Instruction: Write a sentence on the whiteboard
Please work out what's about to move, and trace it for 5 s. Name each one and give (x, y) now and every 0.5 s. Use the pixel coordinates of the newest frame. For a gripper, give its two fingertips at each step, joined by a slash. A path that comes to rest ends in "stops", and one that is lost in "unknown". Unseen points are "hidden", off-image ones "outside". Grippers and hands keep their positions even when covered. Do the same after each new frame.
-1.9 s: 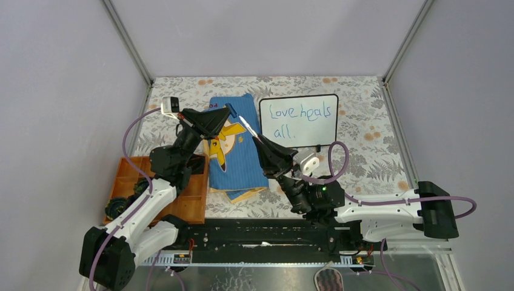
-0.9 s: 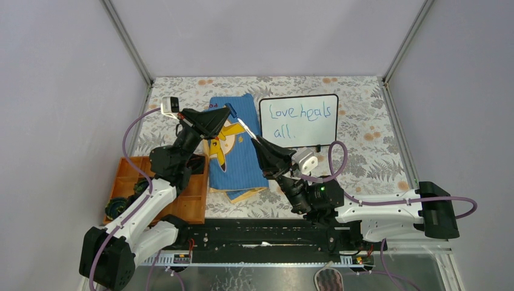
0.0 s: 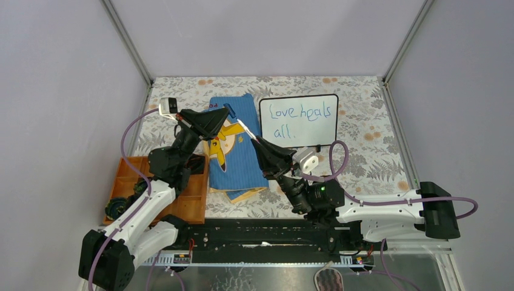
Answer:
white marker pen: (250, 133) (249, 133) (249, 133) (248, 133) (249, 133) (251, 130) (252, 127) stops
blue marker cap: (230, 111) (230, 111) (231, 112) (232, 112) (233, 110) (239, 104) (241, 99) stops
robot's left gripper: (228, 107)/(228, 107) (228, 107)/(228, 107) (230, 108)/(230, 108) (231, 109)/(231, 109) (231, 109)/(231, 109) (237, 100)/(237, 100) (241, 97)/(241, 97) (241, 92)/(241, 92) (240, 92)/(240, 92) (242, 93)/(241, 93) (248, 99)/(244, 100)
robot's right gripper: (253, 138)/(255, 136) (252, 138)/(255, 136) (252, 138)/(255, 136) (251, 137)/(253, 135) (248, 135)/(251, 133) (247, 129)/(250, 127) (249, 124)/(252, 122) (249, 119)/(253, 118) stops

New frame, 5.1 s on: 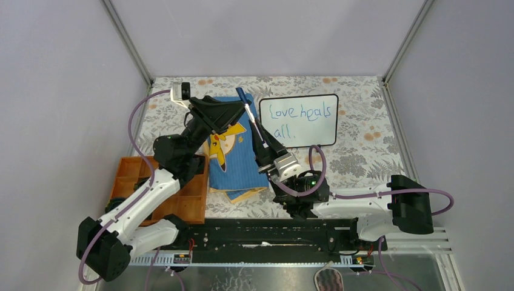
white marker pen: (255, 125) (262, 125) (261, 127) (260, 128) (259, 128) (258, 129) (256, 128) (255, 128) (253, 128) (261, 127) (278, 128)
blue marker cap: (242, 96) (248, 98) (247, 102) (246, 104) (245, 104) (244, 105) (243, 105) (243, 104) (242, 104) (248, 104) (268, 107)
robot's left gripper: (249, 99)/(243, 100) (248, 95)/(243, 96) (249, 92)/(244, 92) (249, 92)/(246, 92) (249, 93)/(247, 93) (248, 93)/(248, 93) (249, 93)/(249, 93) (249, 93)/(248, 93) (248, 93)/(247, 93) (246, 101)/(245, 100) (225, 103)/(231, 101)
robot's right gripper: (251, 119)/(254, 117) (258, 121)/(261, 120) (257, 124)/(260, 122) (255, 125)/(258, 124) (254, 126)/(257, 124) (255, 126)/(258, 124) (252, 124)/(256, 123) (251, 122)/(254, 121) (250, 122)/(253, 121) (254, 124)/(257, 122) (274, 125)/(277, 124)

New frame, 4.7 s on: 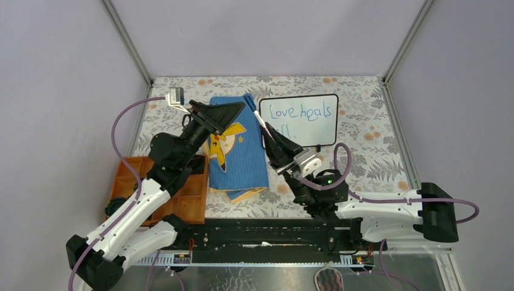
white marker pen: (264, 127) (285, 131) (297, 144) hidden hidden hidden hidden hidden hidden hidden hidden
blue marker cap: (251, 104) (278, 113) (296, 134) hidden hidden hidden hidden hidden hidden hidden hidden
robot's left gripper: (244, 103)/(243, 101) (208, 104)/(220, 102) (205, 124)/(224, 120) (201, 126)/(221, 122) (200, 126)/(220, 122) (201, 127)/(221, 123) stops
robot's right gripper: (261, 124)/(264, 122) (284, 132)/(287, 131) (297, 147)/(299, 146) (303, 165)/(305, 163) (306, 170)/(307, 168) (306, 169)/(307, 167) (305, 172)/(308, 169) (302, 176)/(306, 171) (298, 180)/(305, 172) stops

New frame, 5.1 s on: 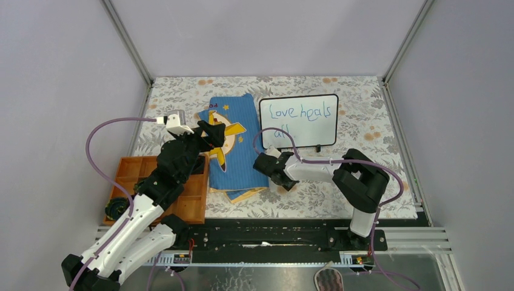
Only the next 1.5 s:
robot's right gripper: (295, 182)/(305, 171) (290, 183)/(301, 172) (280, 179)/(293, 169) (279, 149)/(299, 143)

